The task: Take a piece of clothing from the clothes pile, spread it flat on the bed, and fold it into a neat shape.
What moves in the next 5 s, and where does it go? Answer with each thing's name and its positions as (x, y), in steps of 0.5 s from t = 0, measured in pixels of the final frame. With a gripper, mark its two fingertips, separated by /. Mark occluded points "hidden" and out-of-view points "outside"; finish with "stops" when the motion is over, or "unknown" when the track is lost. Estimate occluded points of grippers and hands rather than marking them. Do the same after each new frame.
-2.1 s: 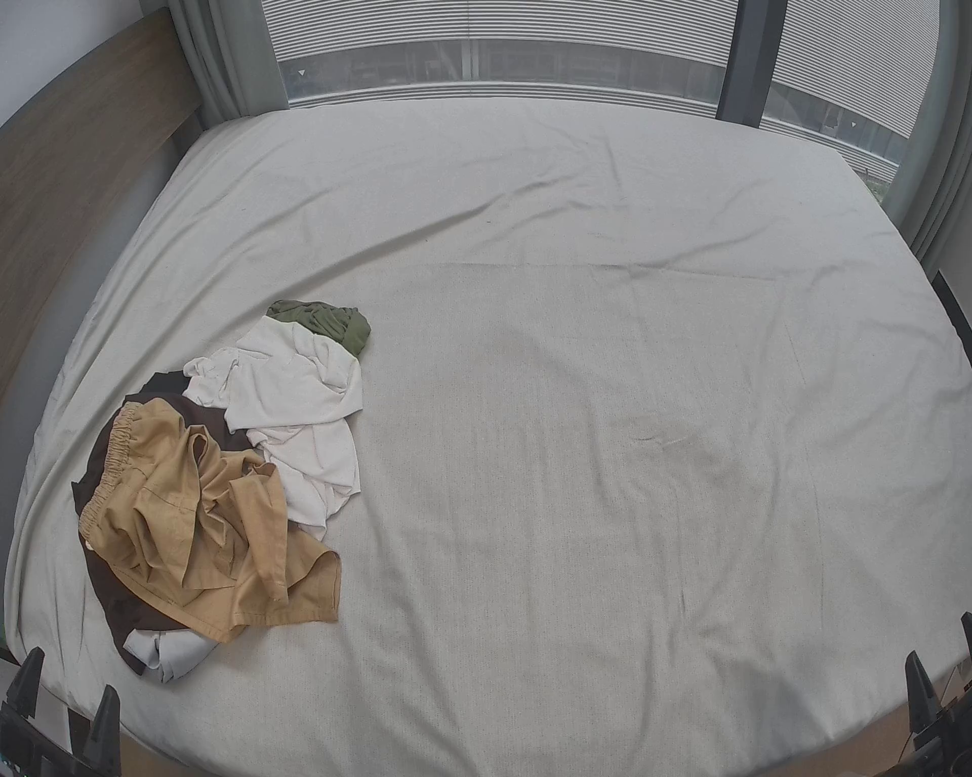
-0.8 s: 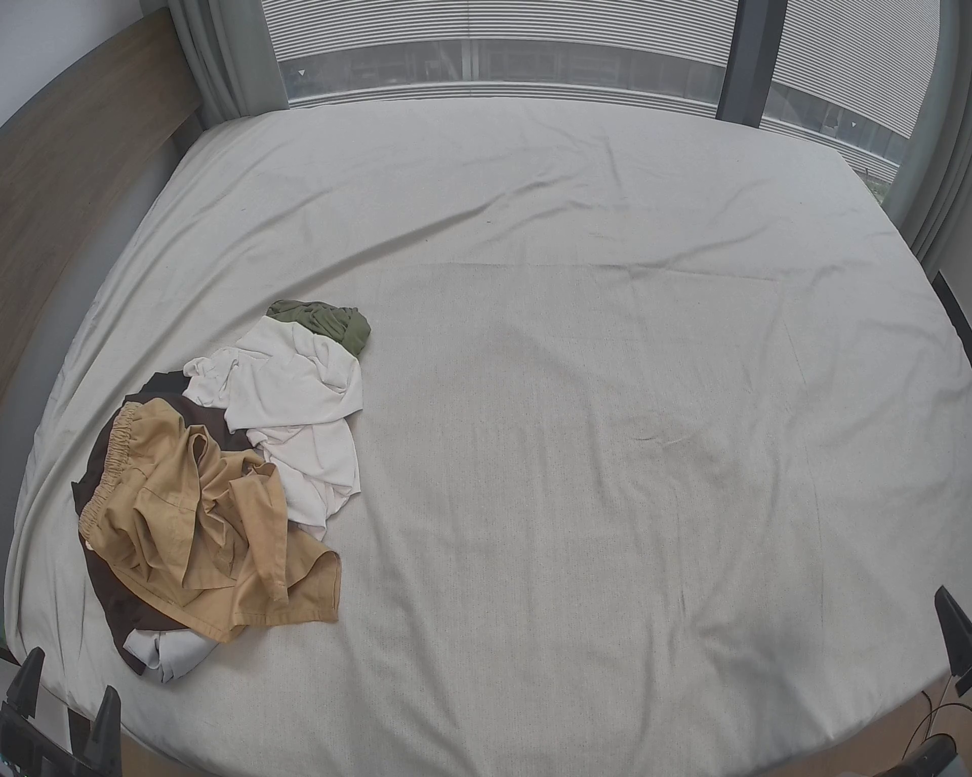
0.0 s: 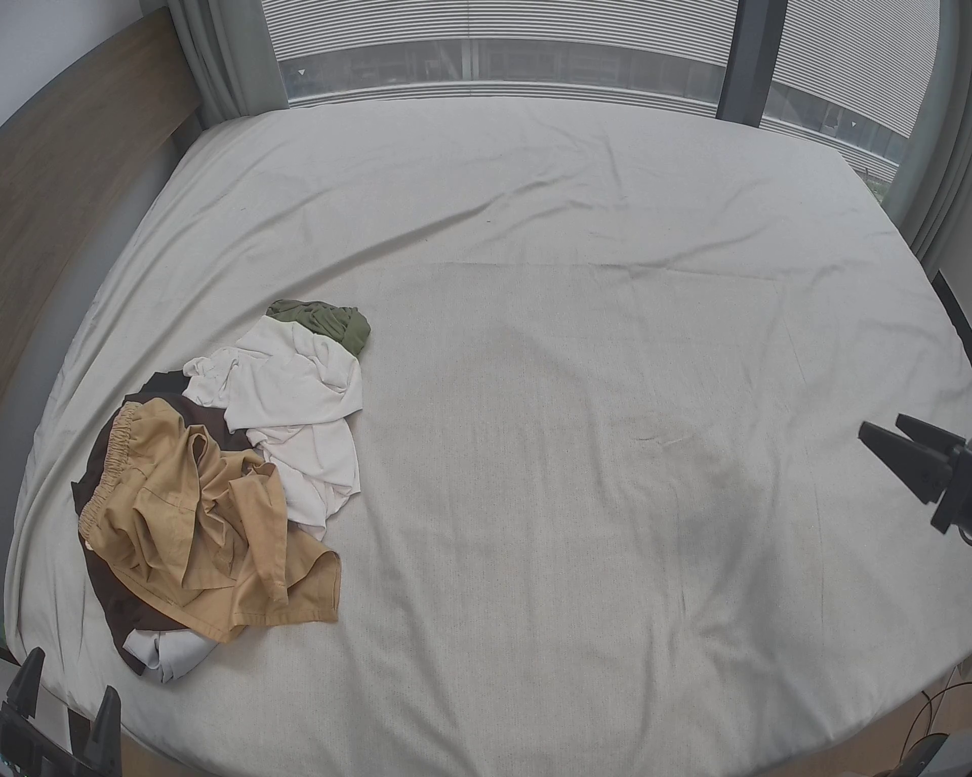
robot's right gripper: (858, 415)/(894, 410) (753, 405)/(804, 402) (645, 434)/(710, 420) (504, 474)/(585, 460) (407, 536)/(493, 517) (345, 557)/(429, 545) (314, 584)/(397, 577) (293, 607)/(372, 601) (283, 599)/(360, 600) (276, 598)/(350, 601) (317, 597)/(321, 598)

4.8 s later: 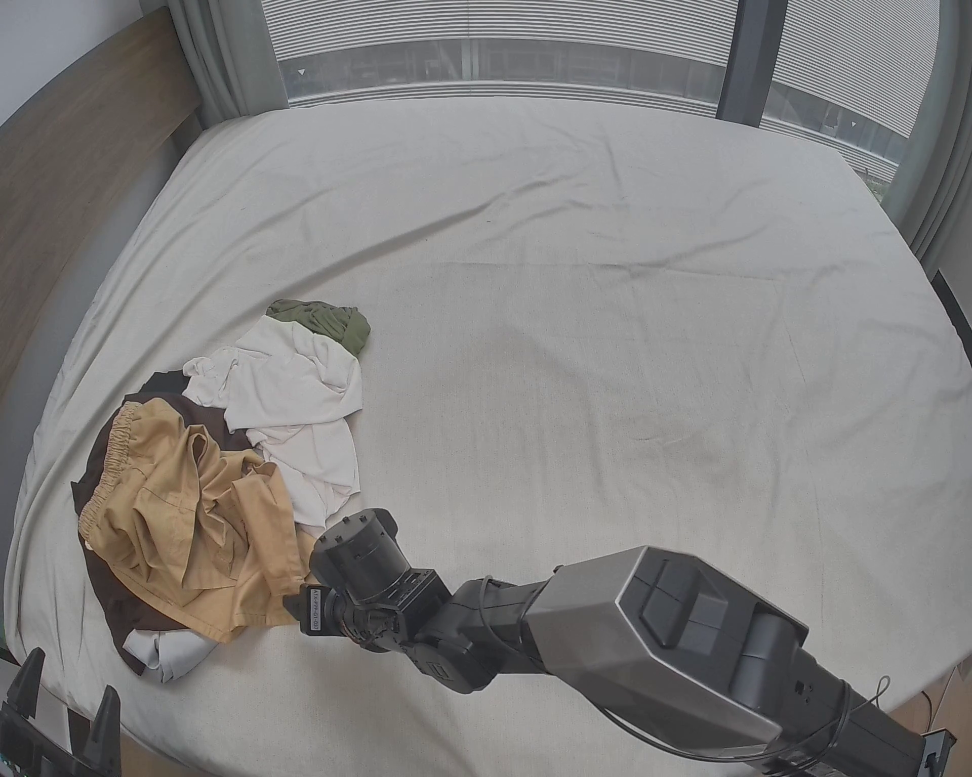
tan drawstring shorts: (202, 530) (204, 531) (211, 534) (226, 536) (275, 545) (324, 555) (364, 565) (398, 575) (429, 585) (458, 593) (475, 597)
robot's right gripper: (294, 596)/(340, 597) (325, 592)/(329, 593) (358, 595)/(363, 595) (406, 591)/(410, 591) (485, 580)/(489, 580) (553, 579)/(557, 580) (591, 595)/(595, 595) (633, 596)/(636, 597) (672, 603)/(675, 604) (700, 619)/(703, 620) (714, 628)/(717, 629)

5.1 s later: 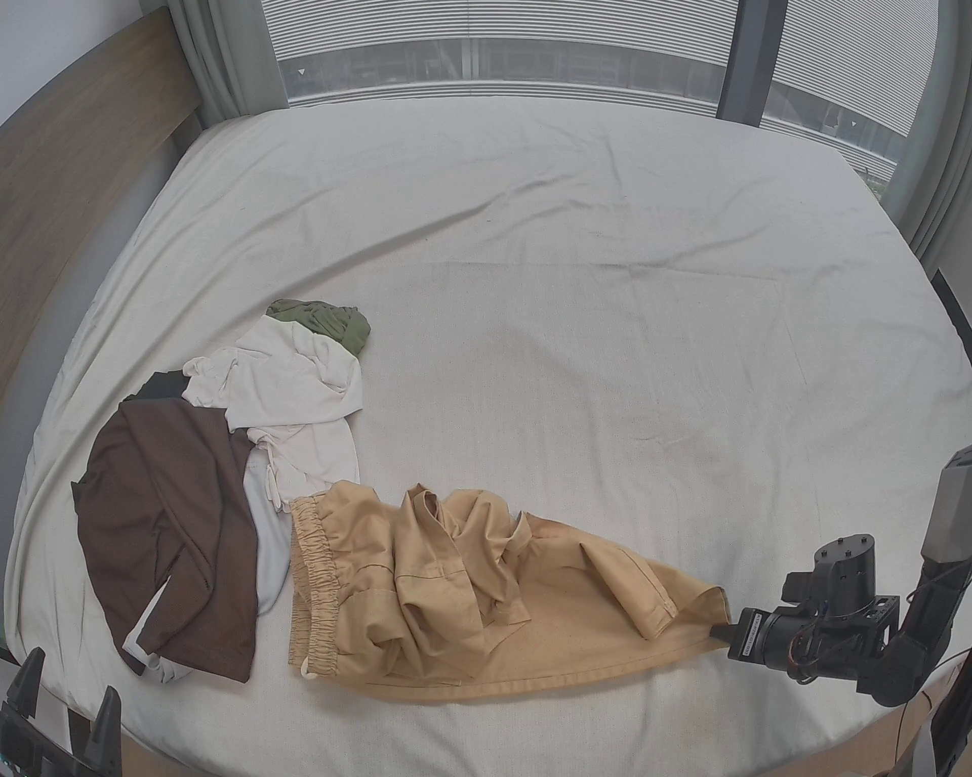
robot's left gripper: (42, 649)/(111, 688) (44, 649)/(113, 690) (31, 637)/(99, 680) (28, 591)/(80, 644) (65, 487)/(90, 537) (165, 506)/(201, 554) (220, 442)/(264, 465) (255, 531)/(298, 547) (270, 564)/(313, 575) (285, 582)/(329, 588) (310, 599)/(354, 603)
robot's right gripper: (715, 628)/(718, 628) (690, 591)/(738, 602) (706, 543)/(750, 548) (634, 541)/(676, 527) (597, 530)/(640, 514) (600, 523)/(641, 505) (611, 523)/(649, 506) (612, 539)/(651, 520) (618, 532)/(656, 515) stops

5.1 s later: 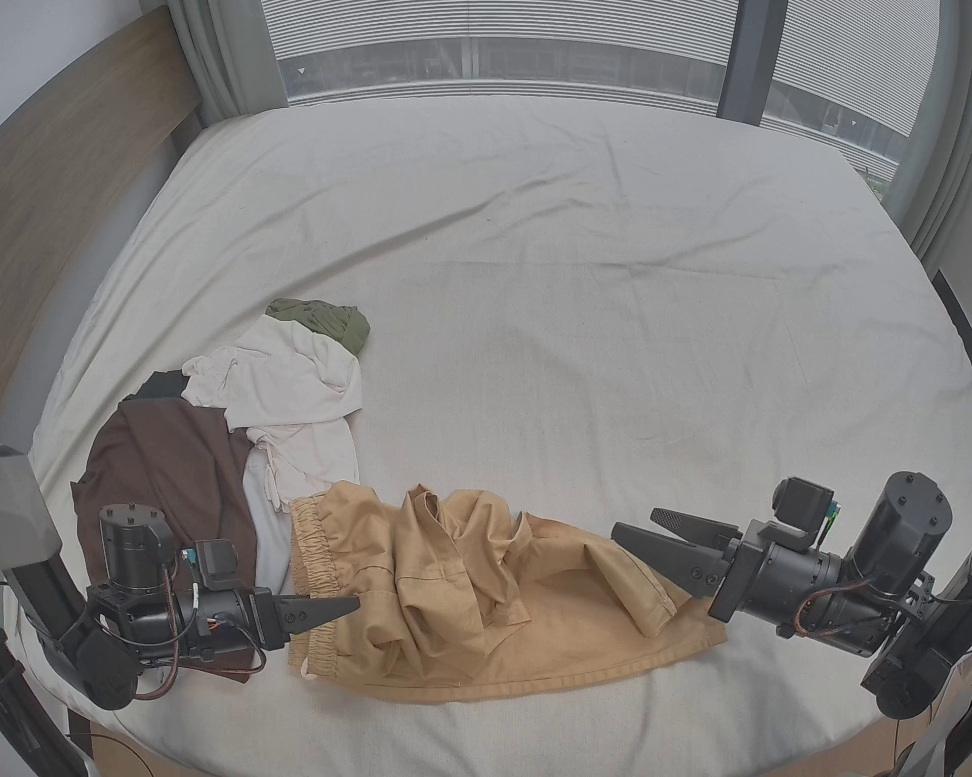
robot's left gripper: (314, 597)/(357, 601) (341, 601)/(378, 595) (356, 588)/(388, 578) (363, 579)/(396, 571) (370, 584)/(405, 576) (377, 571)/(379, 570) (354, 553)/(356, 552) (358, 570)/(360, 570) (354, 564)/(356, 564) stops
robot's right gripper: (619, 526)/(657, 510) (619, 525)/(657, 510) (618, 525)/(657, 508) (617, 526)/(656, 509) (617, 525)/(656, 508) (610, 532)/(650, 513) (530, 543)/(580, 526) (463, 565)/(518, 547) (430, 569)/(488, 555) (425, 576)/(482, 563) (439, 571)/(498, 557)

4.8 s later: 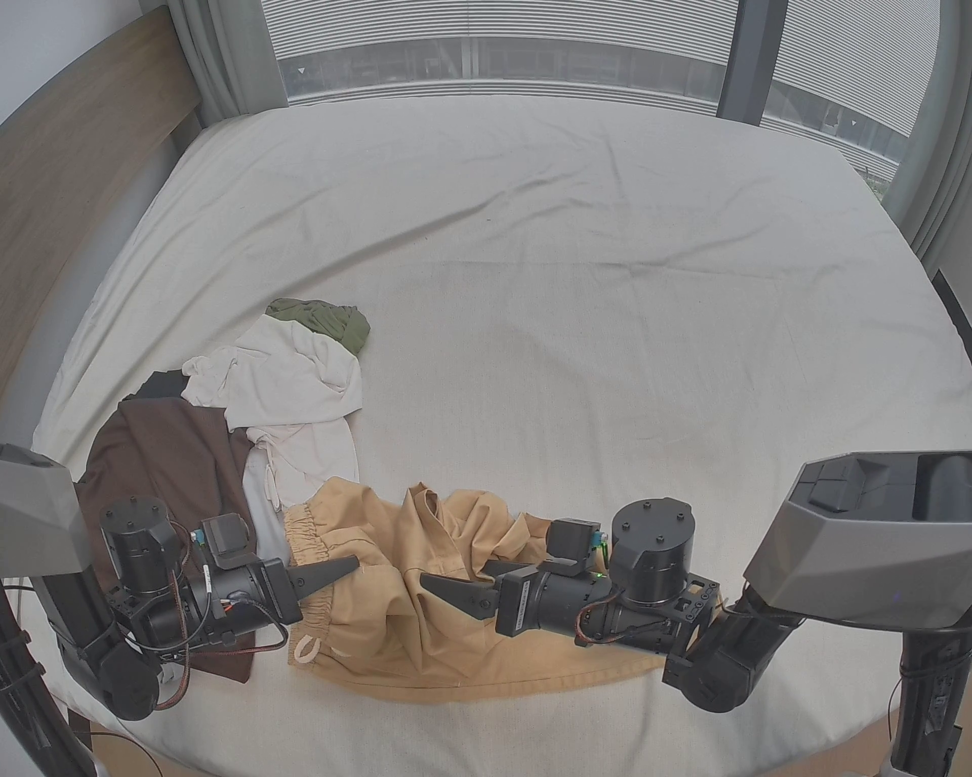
robot's right gripper: (424, 573)/(482, 559) (440, 548)/(499, 533) (426, 568)/(485, 555) (416, 576)/(474, 563) (441, 565)/(444, 564) (482, 555)/(484, 554) (526, 575)/(529, 574) (494, 573)/(525, 565) (452, 558)/(498, 552) (435, 558)/(484, 552) (395, 578)/(447, 566)

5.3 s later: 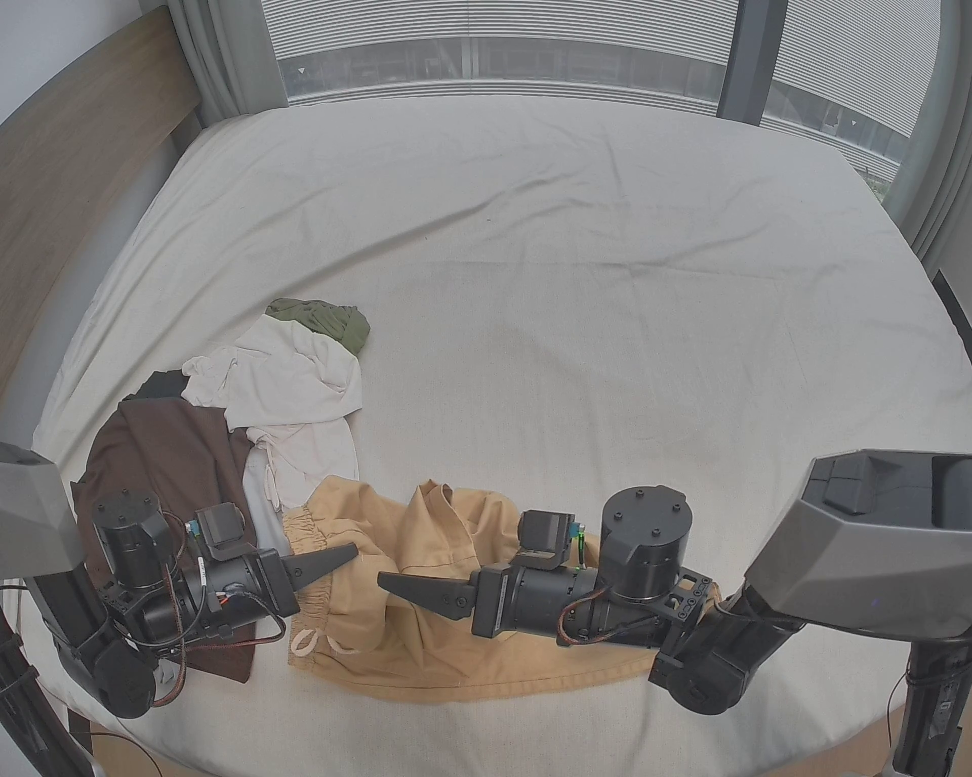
tan drawstring shorts: (474, 596) (474, 596) (474, 596) (476, 593) (478, 589) (484, 580) (488, 572) (489, 566) (489, 560) (488, 550) (491, 540)
robot's left gripper: (351, 549)/(353, 549) (351, 549)/(353, 549) (350, 547)/(353, 547) (351, 542)/(353, 542) (343, 497)/(345, 497) (338, 472)/(340, 472) (337, 456)/(339, 456) (330, 436)/(333, 436) (327, 422)/(329, 422) (314, 400)/(316, 400) (311, 400)/(313, 399)
robot's right gripper: (379, 573)/(431, 563) (381, 564)/(432, 558) (386, 557)/(422, 554) (422, 536)/(424, 536) (508, 499)/(510, 499) (598, 495)/(599, 495) (622, 485)/(623, 485) (645, 462)/(646, 462) (663, 445)/(664, 445) (684, 429)/(685, 429) (708, 408)/(709, 408)

